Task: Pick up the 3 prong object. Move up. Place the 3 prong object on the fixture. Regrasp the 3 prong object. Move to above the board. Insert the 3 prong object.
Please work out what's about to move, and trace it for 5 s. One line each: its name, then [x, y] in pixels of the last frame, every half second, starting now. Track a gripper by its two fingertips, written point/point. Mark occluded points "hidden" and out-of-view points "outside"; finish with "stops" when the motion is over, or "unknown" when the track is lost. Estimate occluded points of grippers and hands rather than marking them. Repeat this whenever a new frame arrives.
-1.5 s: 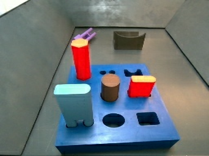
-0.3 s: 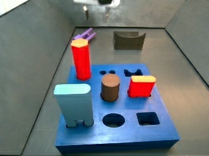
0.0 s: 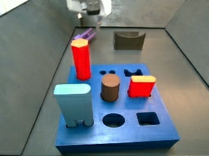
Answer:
purple three-prong object: [81, 38] [80, 38] [79, 38] [78, 38] [78, 37] [77, 35] [76, 25] [74, 15] [71, 4] [79, 1] [95, 3]
gripper: [98, 30]/[84, 27] [96, 38]/[83, 34] [97, 39]/[84, 36] [93, 38]/[87, 37] [93, 38]/[87, 36] [93, 35]/[87, 33] [93, 26]/[87, 25] [93, 16]/[86, 15] [92, 2]/[85, 1] outside [104, 2]/[93, 3]

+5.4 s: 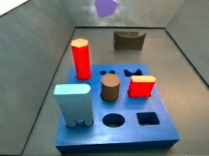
purple three-prong object: [107, 5] [114, 3] [120, 1] [128, 0] [132, 5] [133, 13] [133, 21] [133, 30] [133, 33] stops
gripper: [111, 4]/[100, 5] [119, 5]/[108, 6] [125, 2]/[116, 2] [134, 2]/[125, 2] [133, 18]/[124, 18] [132, 34]/[124, 34] [132, 41]/[124, 40] [139, 34]/[121, 33] [142, 20]/[122, 20] [148, 9]/[125, 8] outside

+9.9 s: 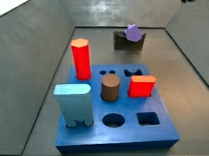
purple three-prong object: [133, 33] [133, 33] [133, 33] [133, 33] [133, 33] [134, 18] [137, 3] hidden hidden hidden hidden
gripper: outside outside [144, 16]/[122, 15] [142, 29]/[121, 29] [135, 37]/[126, 37] [138, 22]/[129, 22] [141, 6]/[131, 6] outside outside outside outside

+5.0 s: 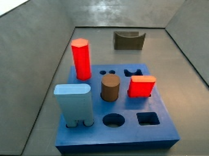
purple three-prong object: hidden hidden [107, 0] hidden [110, 0] [108, 3] [105, 11] [105, 20] [105, 27] [105, 34] [104, 40]
gripper: outside outside outside outside outside outside [109, 4]/outside [106, 17]/[97, 13] [109, 25]/[100, 20] [108, 34]/[99, 29] [108, 41]/[100, 35]

